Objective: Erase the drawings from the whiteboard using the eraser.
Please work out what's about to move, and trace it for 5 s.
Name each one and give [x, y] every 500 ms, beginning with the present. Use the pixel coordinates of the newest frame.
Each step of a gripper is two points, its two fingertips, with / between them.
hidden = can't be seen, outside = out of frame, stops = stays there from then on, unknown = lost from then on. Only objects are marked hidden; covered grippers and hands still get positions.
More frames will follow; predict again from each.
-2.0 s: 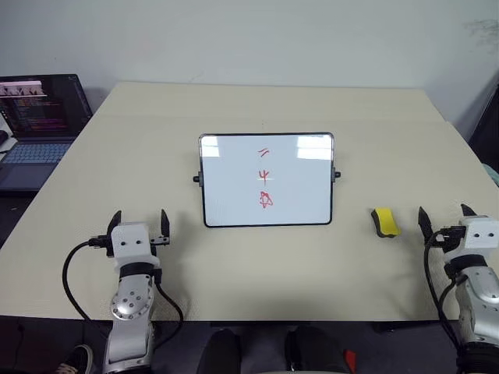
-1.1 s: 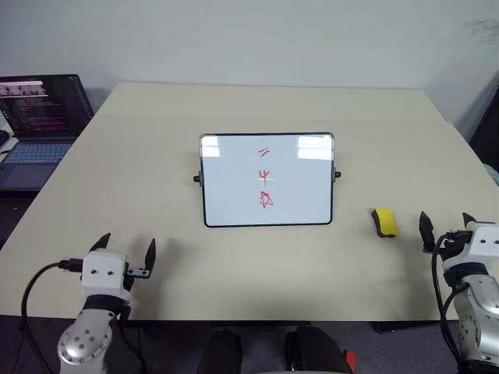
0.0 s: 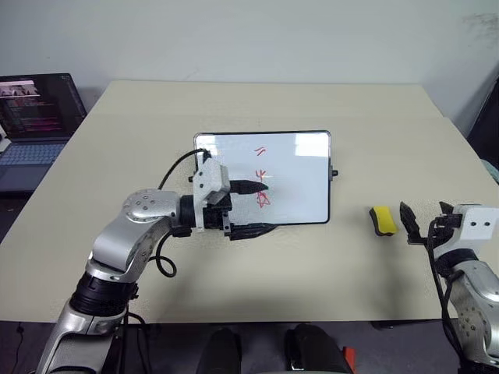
yellow and black eraser: [384, 222] [384, 222] [384, 222] [384, 222] [384, 222] [383, 221] [366, 215] [313, 183] [281, 157] [264, 148] [272, 150]
left gripper: [269, 188]/[278, 225] [292, 186]/[297, 224] [302, 189]/[305, 227] [304, 192]/[306, 230] [305, 196]/[307, 233] [297, 196]/[301, 232] [259, 190]/[275, 220] [230, 168]/[252, 194] [224, 172]/[246, 196] [219, 174]/[241, 197] [221, 175]/[242, 197]
right gripper: [401, 202]/[440, 201] [381, 209]/[419, 206] [371, 209]/[410, 205] [369, 211]/[406, 203] [366, 212]/[402, 201] [368, 212]/[389, 210] [348, 209]/[369, 204] [295, 180]/[313, 169] [267, 158]/[284, 146] [253, 150]/[270, 136] [261, 153]/[278, 139]

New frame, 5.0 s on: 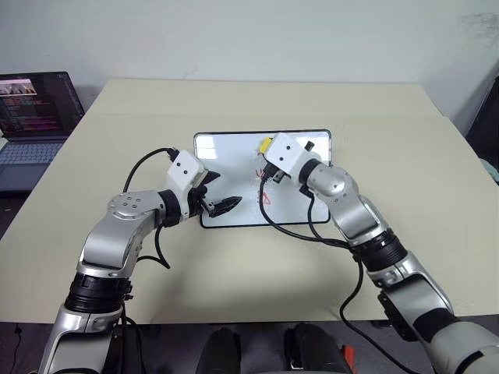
yellow and black eraser: [272, 150] [259, 158] [257, 160] [256, 161] [256, 162] [257, 158] [271, 149] [288, 143] [308, 203] [295, 204] [280, 184]
left gripper: [221, 175]/[242, 197] [226, 175]/[247, 198] [227, 176]/[248, 199] [229, 178]/[250, 201] [231, 179]/[252, 203] [231, 180]/[252, 204] [230, 181]/[251, 205] [226, 185]/[248, 207] [211, 187]/[233, 208] [207, 184]/[231, 205] [205, 191]/[229, 211]
right gripper: [261, 153]/[278, 139] [249, 161]/[264, 146] [246, 162]/[263, 148] [246, 162]/[262, 149] [245, 162]/[261, 150] [245, 159]/[262, 146] [257, 149]/[274, 137] [271, 140]/[289, 130] [290, 201]/[305, 188] [277, 203]/[290, 189] [263, 184]/[275, 170]

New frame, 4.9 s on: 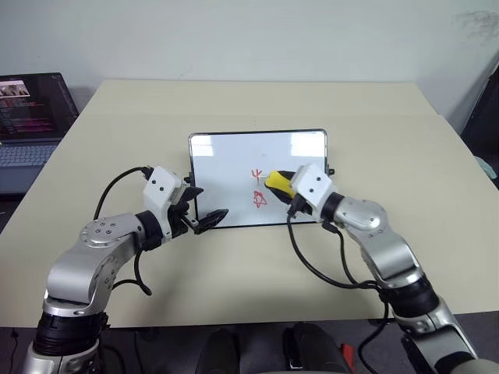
yellow and black eraser: [282, 185] [269, 180] [268, 181] [268, 186] [269, 178] [279, 175] [301, 214] [276, 204] [266, 193] [269, 194] [274, 189]
left gripper: [204, 189]/[228, 210] [209, 196]/[232, 217] [211, 197]/[234, 218] [211, 197]/[235, 219] [214, 199]/[236, 221] [216, 199]/[238, 222] [210, 221]/[230, 245] [207, 220]/[227, 244] [210, 217]/[229, 242] stops
right gripper: [264, 185]/[278, 171] [256, 182]/[265, 165] [257, 184]/[263, 166] [257, 191]/[261, 174] [258, 182]/[264, 165] [262, 173]/[278, 162] [284, 214]/[296, 200] [262, 206]/[269, 190] [255, 196]/[259, 180] [257, 198]/[261, 181] [261, 193]/[266, 176]

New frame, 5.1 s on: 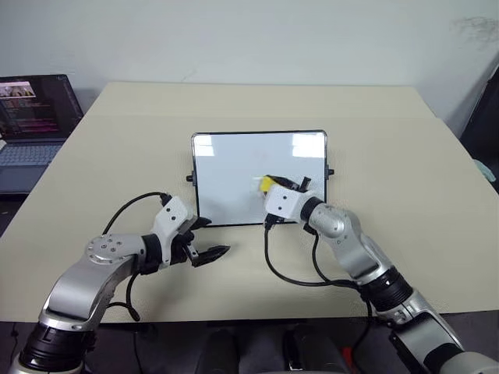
yellow and black eraser: [274, 189] [275, 206] [276, 195] [280, 176] [270, 193] [264, 203] [298, 203] [341, 206] [370, 221] [373, 223] [375, 223]
left gripper: [212, 221]/[231, 246] [213, 224]/[231, 249] [214, 225]/[232, 251] [214, 226]/[232, 252] [214, 226]/[232, 252] [214, 226]/[232, 252] [224, 210]/[243, 237] [237, 189]/[256, 219] [285, 189]/[293, 225] [298, 197]/[303, 235] [244, 194]/[266, 219]
right gripper: [262, 192]/[267, 175] [263, 210]/[264, 193] [264, 199]/[267, 182] [266, 180]/[270, 163] [257, 197]/[259, 179] [251, 207]/[252, 190] [283, 204]/[292, 189] [323, 203]/[340, 192] [355, 216]/[377, 210] [359, 214]/[381, 210] [347, 203]/[380, 198]

